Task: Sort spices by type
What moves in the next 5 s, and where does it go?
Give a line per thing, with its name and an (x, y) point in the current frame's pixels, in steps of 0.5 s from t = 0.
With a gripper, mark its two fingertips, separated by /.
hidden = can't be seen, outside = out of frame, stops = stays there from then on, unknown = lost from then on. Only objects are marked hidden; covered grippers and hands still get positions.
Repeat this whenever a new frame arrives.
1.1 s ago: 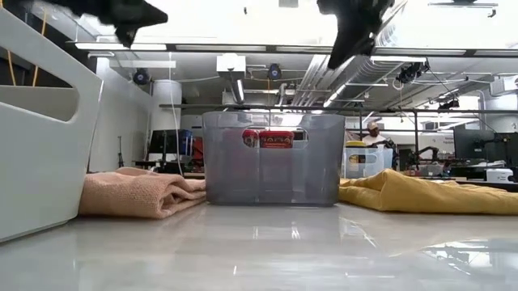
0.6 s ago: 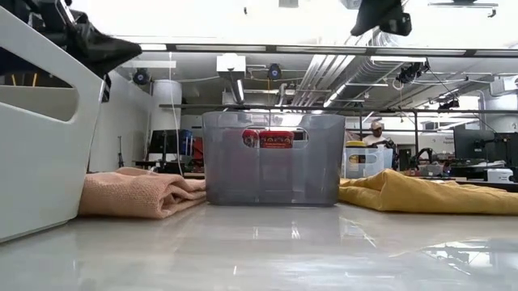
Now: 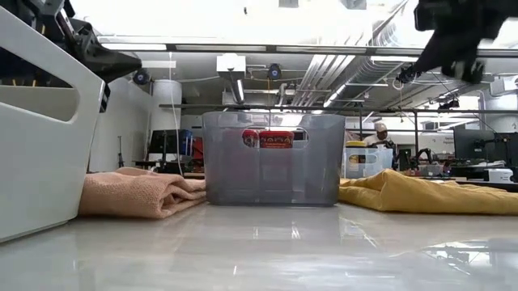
robot's left gripper: (141, 65)/(141, 65) (141, 65)/(141, 65) (141, 65)/(141, 65) (141, 65)/(141, 65) (132, 37)/(132, 37) (134, 72)/(134, 72) (135, 81)/(135, 81) stops
robot's right gripper: (417, 70)/(417, 70) (391, 78)/(391, 78) (404, 136)/(404, 136) (406, 103)/(406, 103) (407, 84)/(407, 84) stops

